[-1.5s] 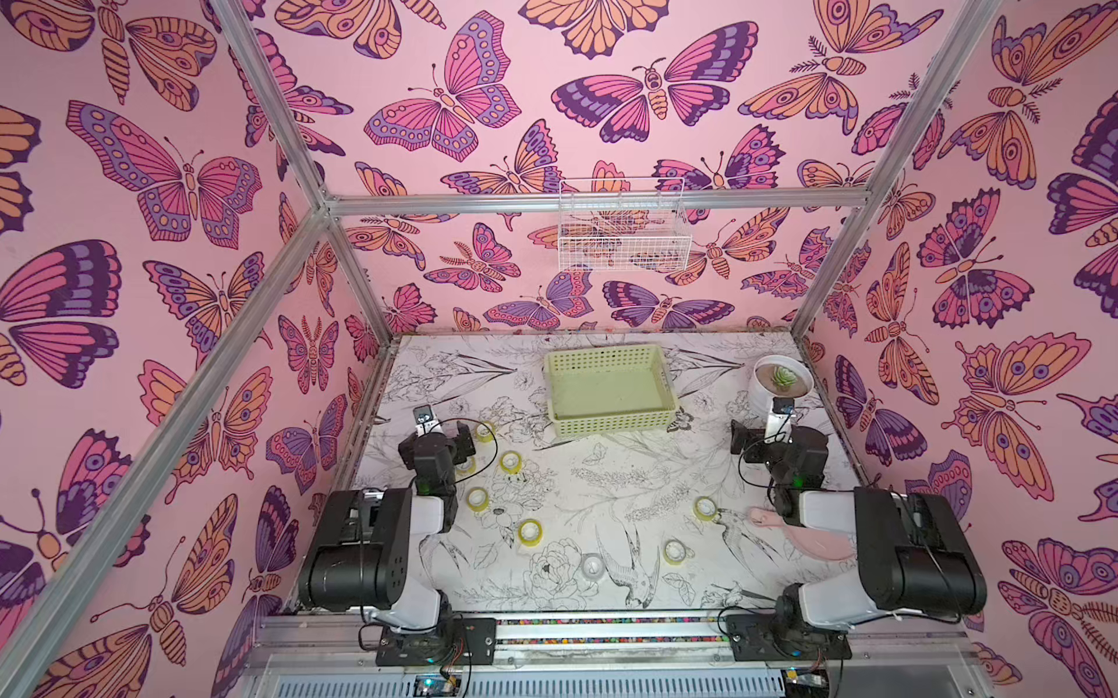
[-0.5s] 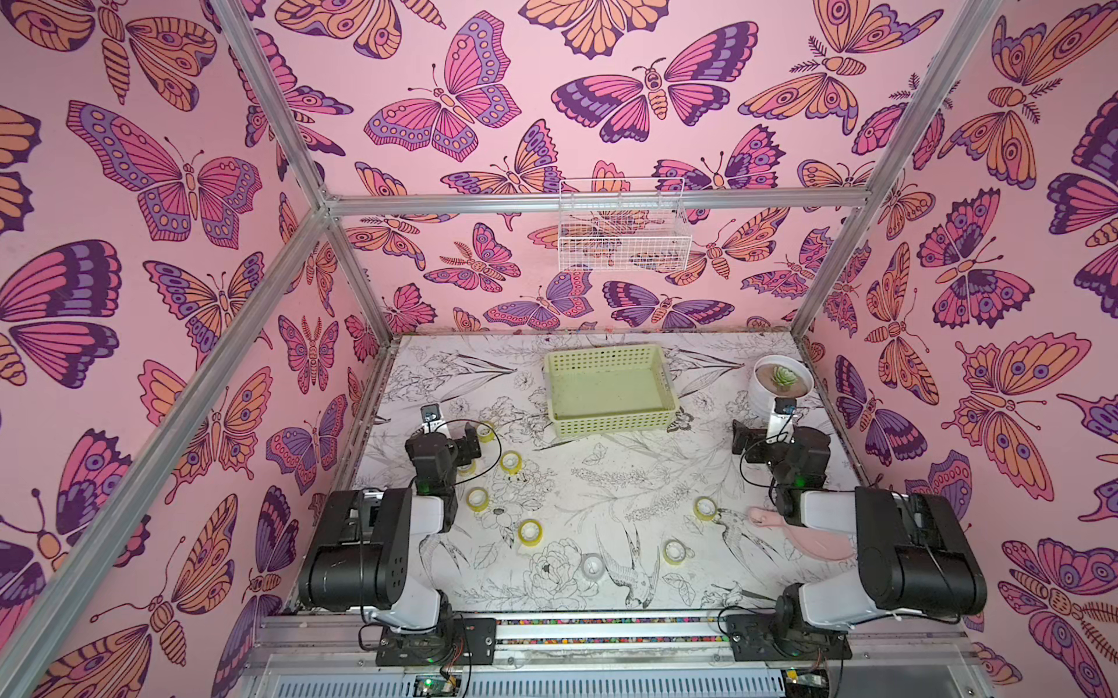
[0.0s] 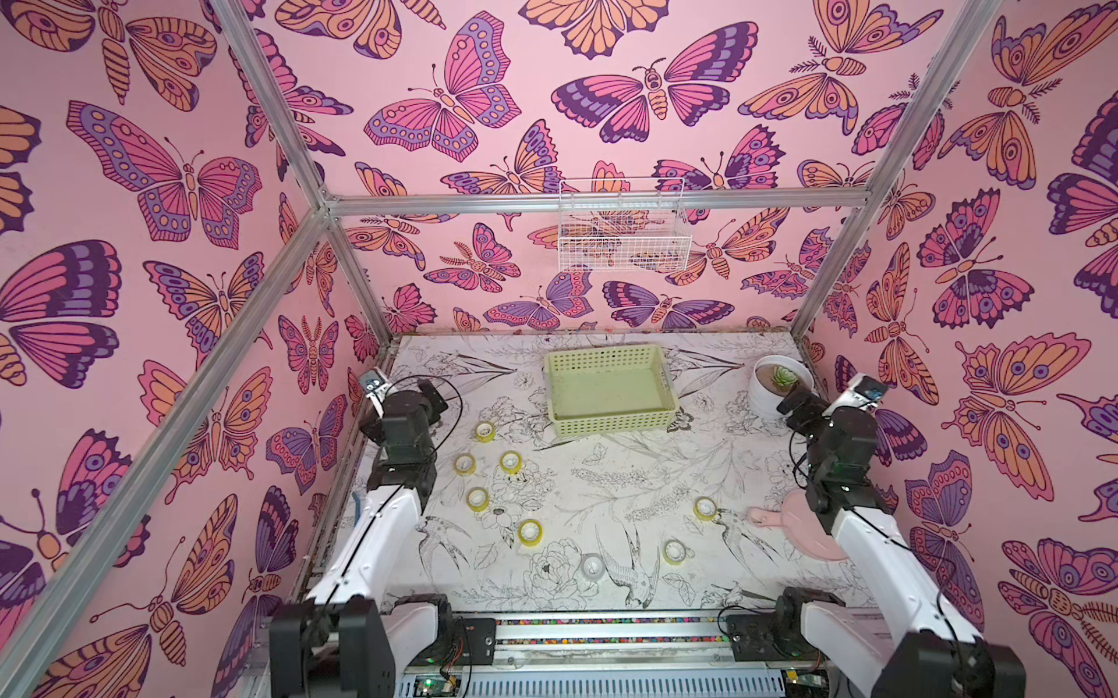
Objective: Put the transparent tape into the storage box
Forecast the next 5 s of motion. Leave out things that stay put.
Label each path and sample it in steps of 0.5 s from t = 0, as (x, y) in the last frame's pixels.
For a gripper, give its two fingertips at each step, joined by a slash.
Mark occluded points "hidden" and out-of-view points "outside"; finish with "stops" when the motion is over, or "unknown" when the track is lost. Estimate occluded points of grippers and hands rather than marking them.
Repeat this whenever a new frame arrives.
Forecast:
green perforated storage basket: (608, 387) (608, 387) (608, 387) (608, 387) (608, 387) (608, 387) (608, 387) (608, 387) (610, 388) (614, 398) (629, 431)
yellowish transparent tape roll: (704, 508) (704, 508) (704, 508) (704, 508) (704, 506) (704, 500) (704, 493) (688, 440) (656, 396) (646, 423) (664, 465)
left gripper: (370, 415)/(428, 387) (414, 416)/(453, 413) (458, 417)/(479, 438) (503, 428)/(516, 457) (540, 439)/(548, 471) stops
right gripper: (781, 415)/(797, 384) (751, 429)/(765, 398) (721, 442)/(733, 412) (705, 470)/(726, 456) (695, 495)/(724, 497) (694, 492)/(721, 493) (692, 488)/(718, 490) (678, 437)/(700, 439) (646, 396)/(669, 396) (635, 423)/(658, 423) (653, 466)/(676, 463)

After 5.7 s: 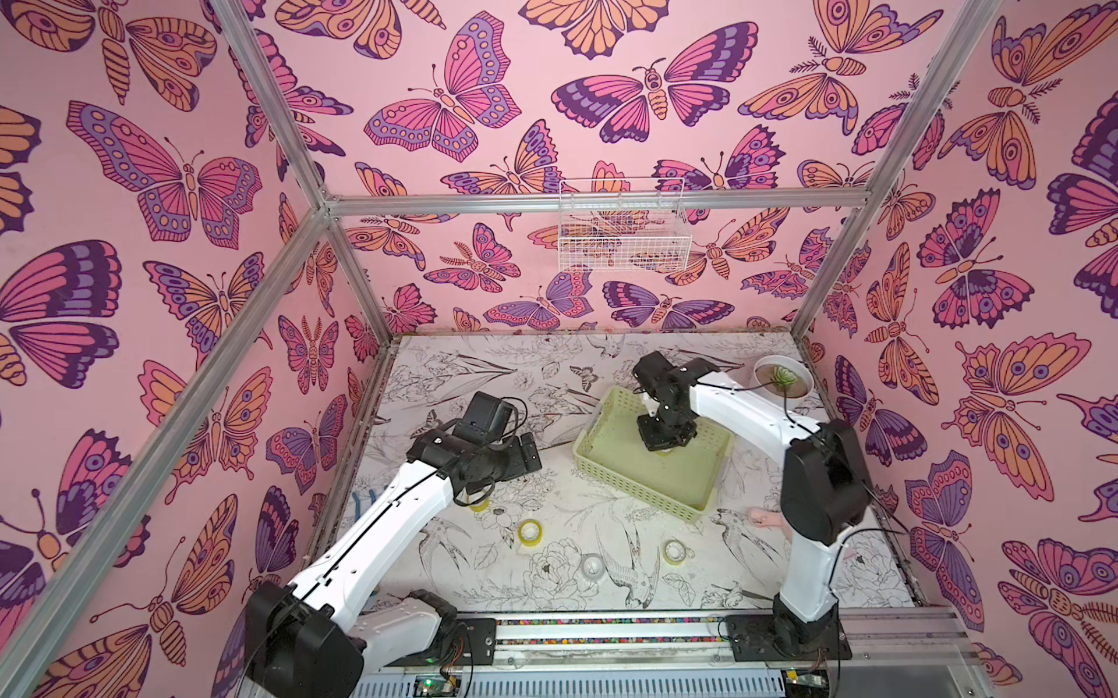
left gripper: (529, 436)/(538, 468) (522, 443)/(531, 478) (528, 445)/(536, 480) (537, 444)/(542, 479) (547, 448)/(548, 484) stops
right gripper: (652, 445)/(674, 441) (650, 436)/(673, 433) (647, 444)/(677, 434) (660, 497)/(662, 469) (666, 540)/(696, 538) (659, 550)/(690, 546) (659, 552)/(688, 548) (659, 554)/(686, 549) (658, 557)/(684, 551) stops

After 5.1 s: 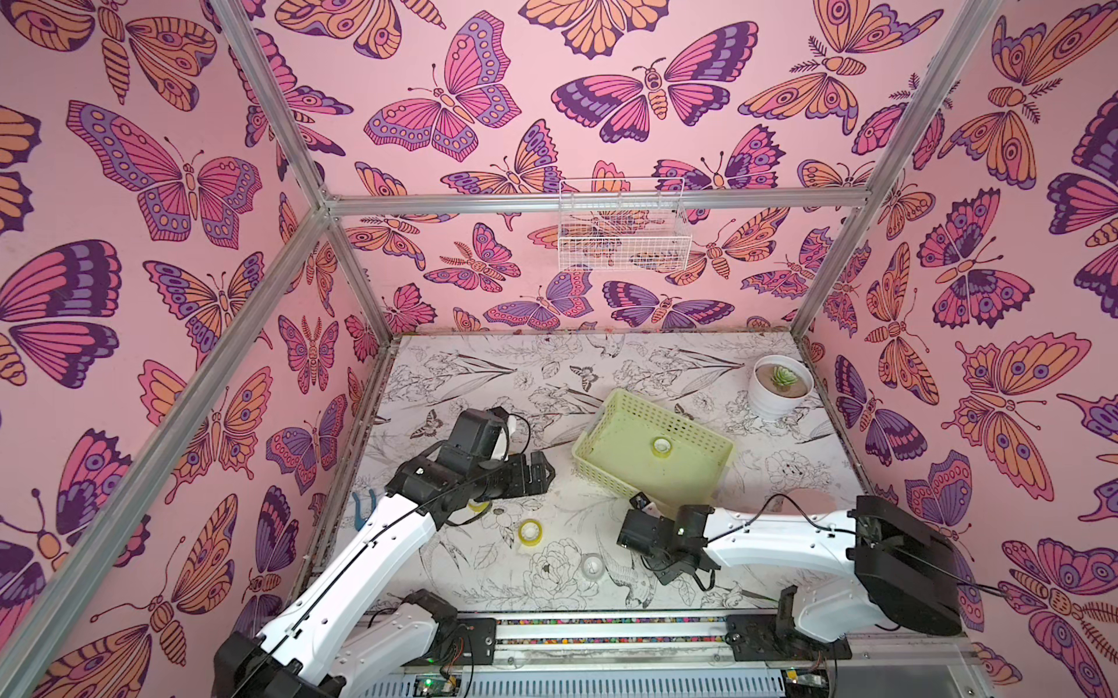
left gripper: (542, 454)/(545, 490) (543, 454)/(547, 490) (546, 452)/(548, 488) (548, 450)/(550, 485) (554, 452)/(556, 489) (568, 473)/(568, 507) (586, 506)/(581, 535) (604, 543)/(591, 565) (606, 549)/(592, 569) (605, 558)/(587, 573) (604, 560)/(585, 574)
right gripper: (657, 565)/(678, 558) (642, 551)/(662, 544) (656, 514)/(677, 508) (678, 471)/(701, 468) (671, 466)/(707, 466) (680, 479)/(690, 458) (686, 490)/(681, 456) stops

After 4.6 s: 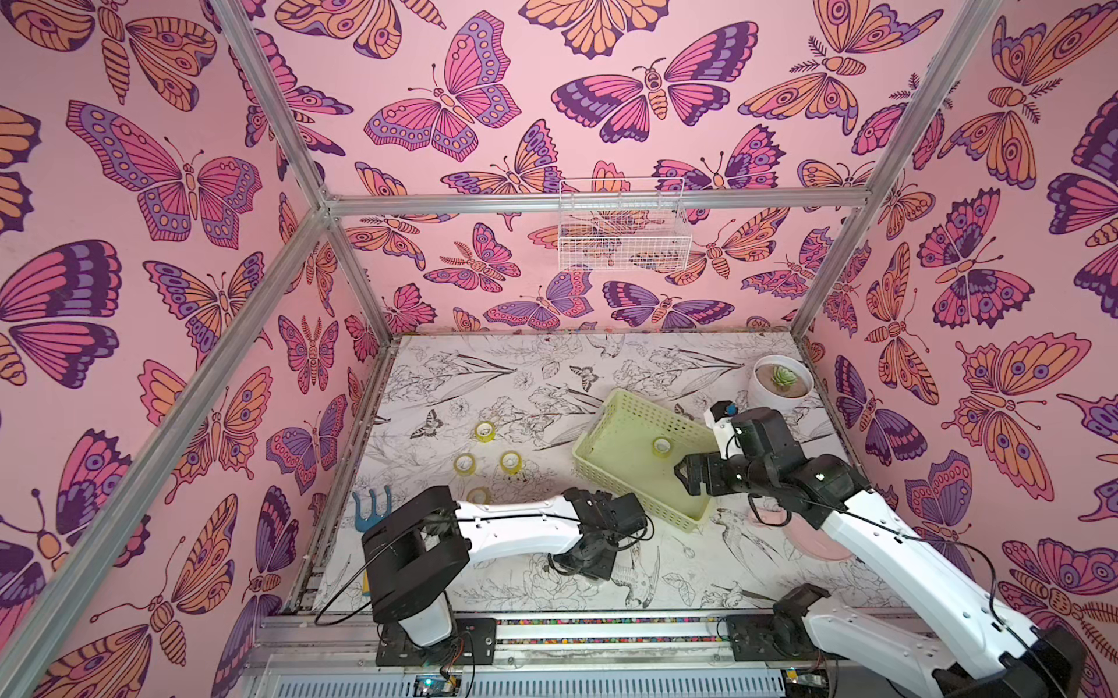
left gripper: (604, 560)/(585, 574) (604, 560)/(585, 574) (603, 560)/(585, 573) (603, 560)/(585, 572) (607, 519)/(588, 530) (611, 479)/(591, 487) (615, 438)/(594, 445) (632, 435)/(613, 437) (644, 433)/(622, 432) (648, 412)/(616, 409) (606, 418)/(584, 429)
right gripper: (688, 494)/(681, 459) (691, 493)/(684, 458) (693, 492)/(686, 457) (695, 490)/(688, 455) (698, 492)/(693, 457) (701, 494)/(698, 459) (704, 496)/(702, 461) (703, 494)/(701, 460) (701, 493)/(699, 459) (693, 491)/(691, 457) (664, 482)/(659, 447)

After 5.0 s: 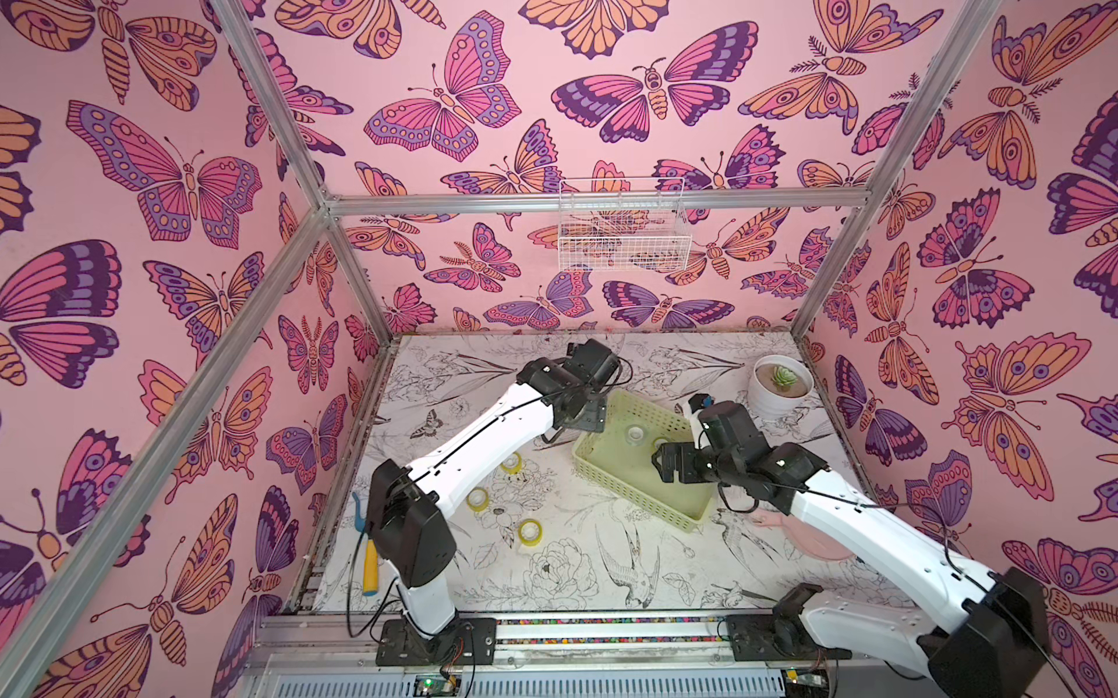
larger yellow tape roll: (529, 532) (529, 532) (529, 532) (529, 532) (528, 536) hidden (596, 438) (612, 438) stops
left gripper: (603, 419)/(582, 431) (542, 508)/(512, 518) (533, 529)/(501, 543) (538, 532)/(510, 546) (540, 530)/(515, 543) (559, 487)/(537, 501) (600, 439)/(579, 449) (623, 433)/(600, 438) (625, 439)/(601, 443) (629, 440)/(591, 439) (623, 421)/(592, 425)
right gripper: (662, 482)/(657, 447) (643, 478)/(636, 445) (636, 482)/(627, 448) (636, 482)/(627, 448) (636, 482)/(627, 448) (646, 479)/(639, 446) (666, 486)/(659, 451) (674, 499)/(664, 464) (674, 501)/(664, 466) (672, 501)/(661, 466) (656, 504)/(639, 473)

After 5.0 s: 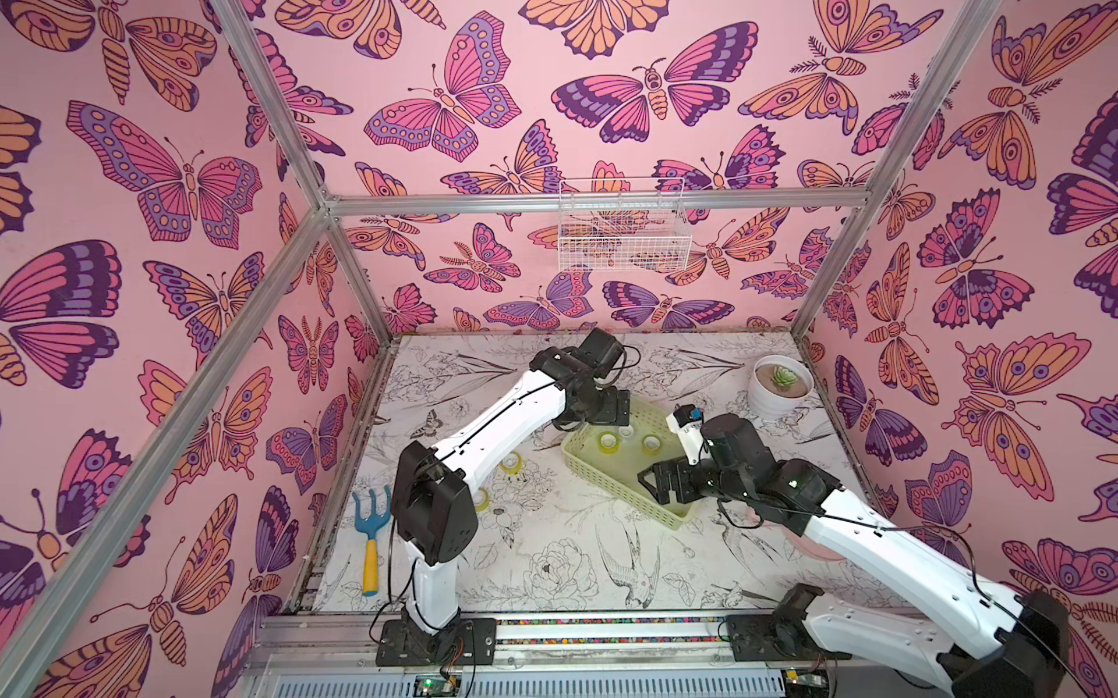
small yellow tape roll: (510, 462) (510, 462) (510, 462) (510, 462) (514, 462) (521, 450) (595, 434) (627, 443) (635, 450) (630, 457) (623, 456)
left gripper: (627, 419)/(596, 422) (569, 447)/(546, 463) (537, 458)/(504, 469) (533, 455)/(500, 461) (526, 457)/(503, 462) (531, 445)/(510, 452) (607, 430)/(584, 436) (638, 440)/(617, 443) (649, 449)/(624, 449) (651, 459)/(618, 453) (666, 441)/(631, 437)
right gripper: (659, 504)/(641, 473) (626, 499)/(605, 473) (607, 499)/(584, 474) (608, 499)/(585, 473) (611, 499)/(589, 473) (622, 501)/(601, 473) (655, 511)/(637, 479) (677, 518)/(662, 482) stops

